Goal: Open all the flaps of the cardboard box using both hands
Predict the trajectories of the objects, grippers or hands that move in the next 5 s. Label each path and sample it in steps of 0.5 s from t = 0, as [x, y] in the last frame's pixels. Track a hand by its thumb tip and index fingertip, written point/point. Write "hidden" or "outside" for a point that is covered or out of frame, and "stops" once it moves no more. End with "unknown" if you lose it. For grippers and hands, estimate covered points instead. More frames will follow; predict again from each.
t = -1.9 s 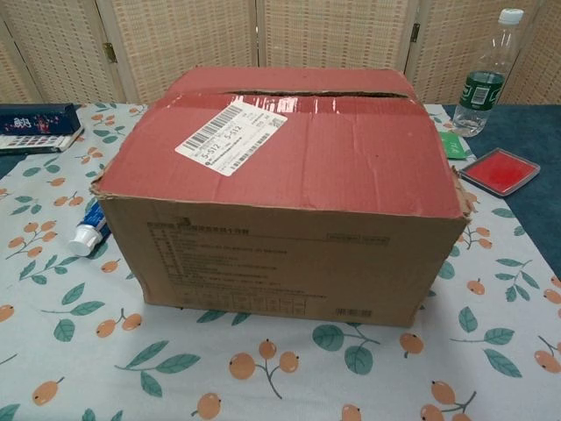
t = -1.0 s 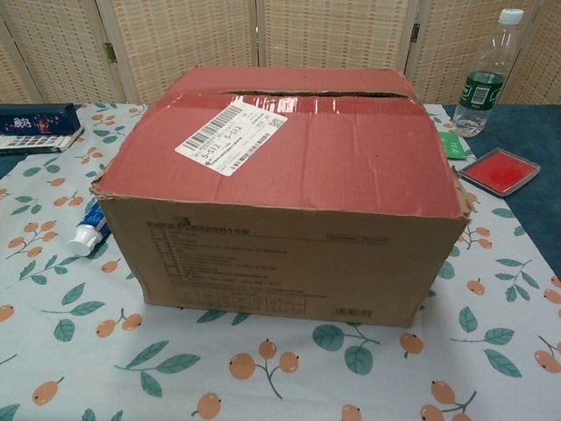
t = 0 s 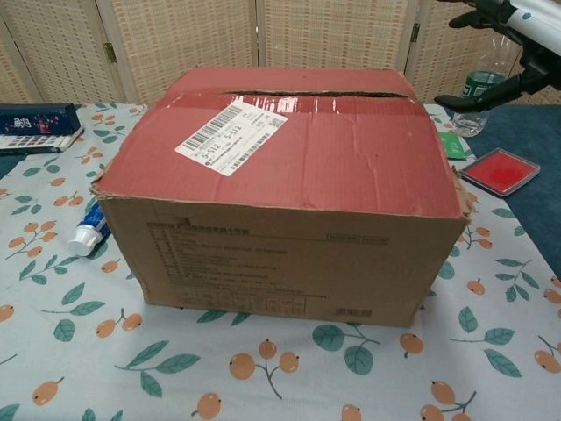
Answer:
right robot hand: [436, 100]/[435, 0] [409, 100]/[407, 1] [392, 84]/[398, 0] outside outside outside outside [468, 26]/[463, 0] [453, 42]/[428, 11] [438, 60]/[408, 33] [440, 55]/[401, 36]

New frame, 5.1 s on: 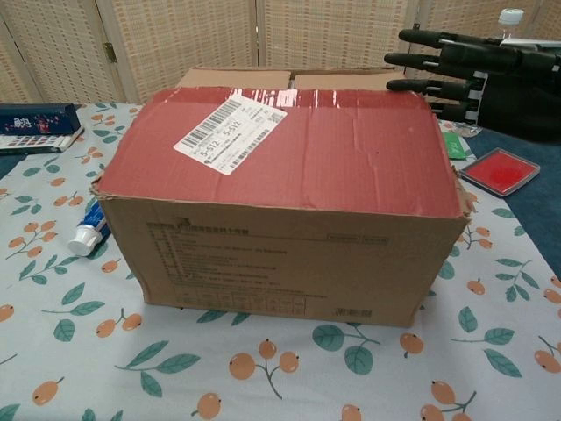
cardboard box with red flaps: [280, 193] [280, 193] [274, 196] [274, 196] [273, 206] [270, 221] stops
right robot hand: [441, 54]/[400, 35] [447, 0]/[400, 0] [517, 0]/[469, 0] [548, 0]/[495, 0] outside [535, 0]/[463, 0] [484, 9]/[423, 17] [372, 24]/[358, 55] [321, 26]/[337, 76] [298, 70]/[282, 107] [280, 103]/[270, 135]

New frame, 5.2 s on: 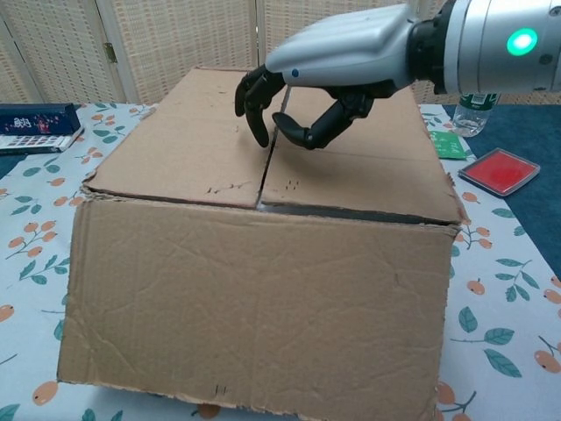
cardboard box with red flaps: [270, 221] [270, 221] [270, 221] [270, 221] [270, 221] [280, 221] [299, 222] stops
right robot hand: [273, 116]/[265, 146] [268, 123]/[261, 152] [286, 109]/[277, 139] [289, 103]/[279, 134] [274, 118]/[267, 148] [301, 114]/[287, 145] [349, 57]/[328, 94] [406, 18]/[375, 52] [474, 0]/[434, 18] [522, 0]/[479, 1] outside

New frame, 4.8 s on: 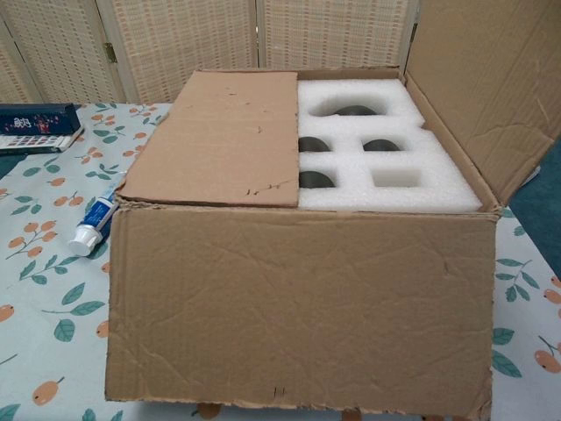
left robot hand: outside outside outside outside [0, 18]/[56, 40] [68, 25]/[132, 91] [181, 21]/[215, 91] [262, 47]/[292, 102] [310, 69]/[334, 119] [312, 86]/[331, 132] [296, 89]/[309, 133]

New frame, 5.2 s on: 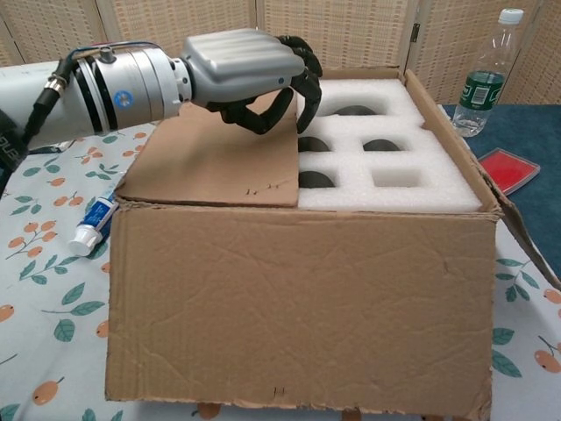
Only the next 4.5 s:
cardboard box with red flaps: [302, 223] [295, 221] [288, 220] stops
left robot hand: [288, 89]/[299, 132] [274, 69]/[284, 112] [257, 39]/[267, 84] [220, 0]/[233, 35] outside outside outside outside outside outside

